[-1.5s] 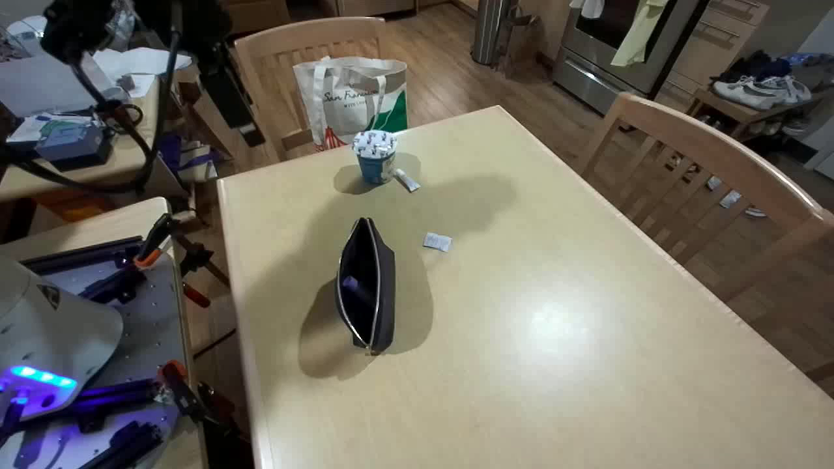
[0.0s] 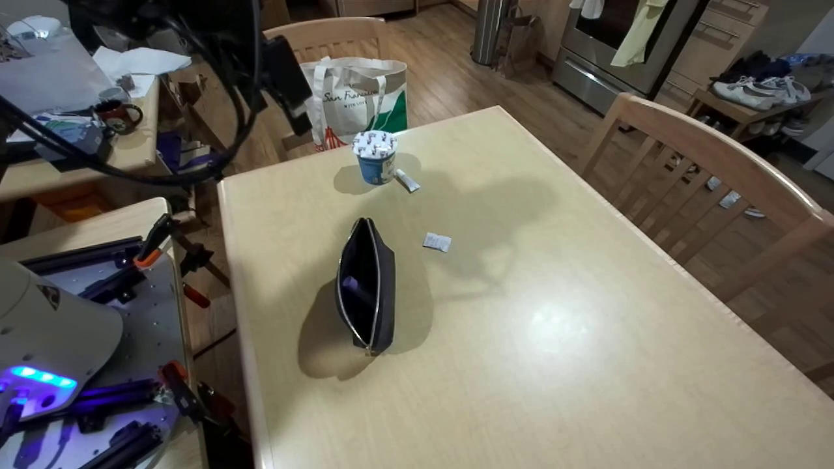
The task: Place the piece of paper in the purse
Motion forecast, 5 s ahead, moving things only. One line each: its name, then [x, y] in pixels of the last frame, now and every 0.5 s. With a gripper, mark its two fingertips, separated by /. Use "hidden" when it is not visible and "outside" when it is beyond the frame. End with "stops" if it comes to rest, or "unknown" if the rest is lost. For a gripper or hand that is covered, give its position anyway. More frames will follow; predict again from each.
gripper: [302, 132]/[263, 112] [366, 148]/[309, 141] [395, 162]/[336, 159] [410, 175]/[352, 172] [436, 197]/[384, 196] [450, 205]/[401, 202] [454, 214]/[405, 208] [447, 242]/[402, 231] [450, 236]/[407, 227] [455, 244]/[412, 235] [452, 249]/[421, 242]

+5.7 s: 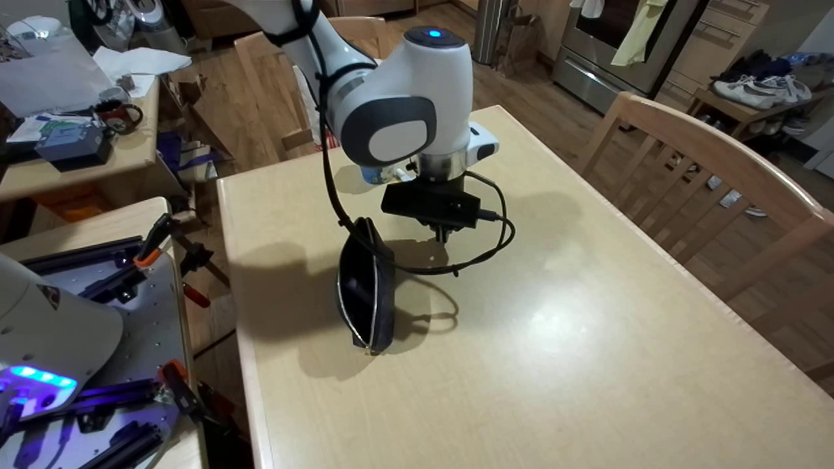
small white paper packet: [442, 237] [428, 216] [365, 215] [324, 217] [334, 231] hidden hidden hidden hidden hidden hidden
gripper: [444, 240]/[441, 239] [433, 221]/[430, 220] [372, 217]/[369, 216] [325, 225]/[322, 224] [344, 237]/[340, 237] [351, 253]/[347, 253] [345, 256]/[341, 256] [343, 271]/[326, 270] [359, 270]/[314, 270] [373, 230]/[313, 236] [353, 196]/[293, 196]

